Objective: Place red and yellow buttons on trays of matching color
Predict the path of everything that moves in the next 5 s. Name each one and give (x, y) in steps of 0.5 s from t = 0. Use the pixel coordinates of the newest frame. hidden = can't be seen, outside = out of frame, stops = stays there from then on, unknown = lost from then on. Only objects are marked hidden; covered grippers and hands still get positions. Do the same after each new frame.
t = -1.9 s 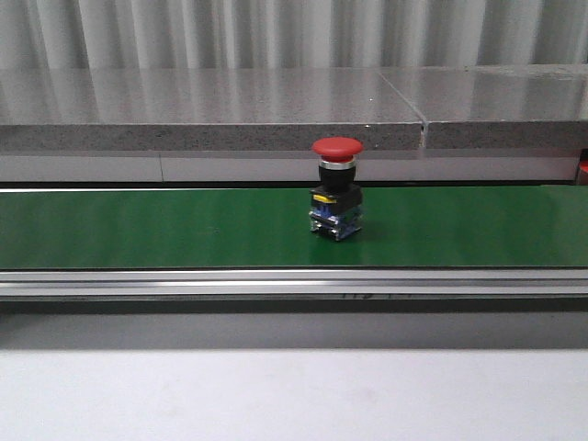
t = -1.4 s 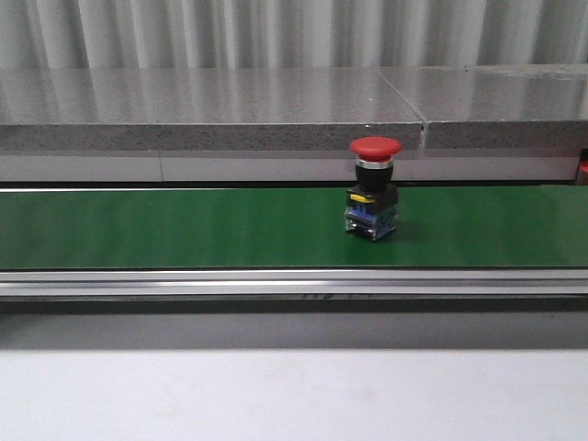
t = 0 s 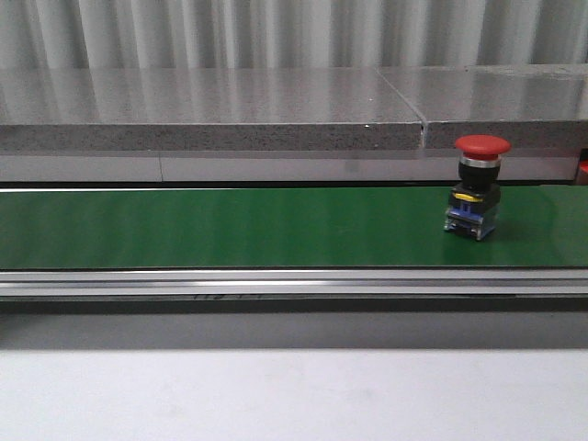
red mushroom push button: (477, 187) (514, 187) (551, 187) (583, 187) (586, 187) hidden hidden hidden hidden hidden hidden

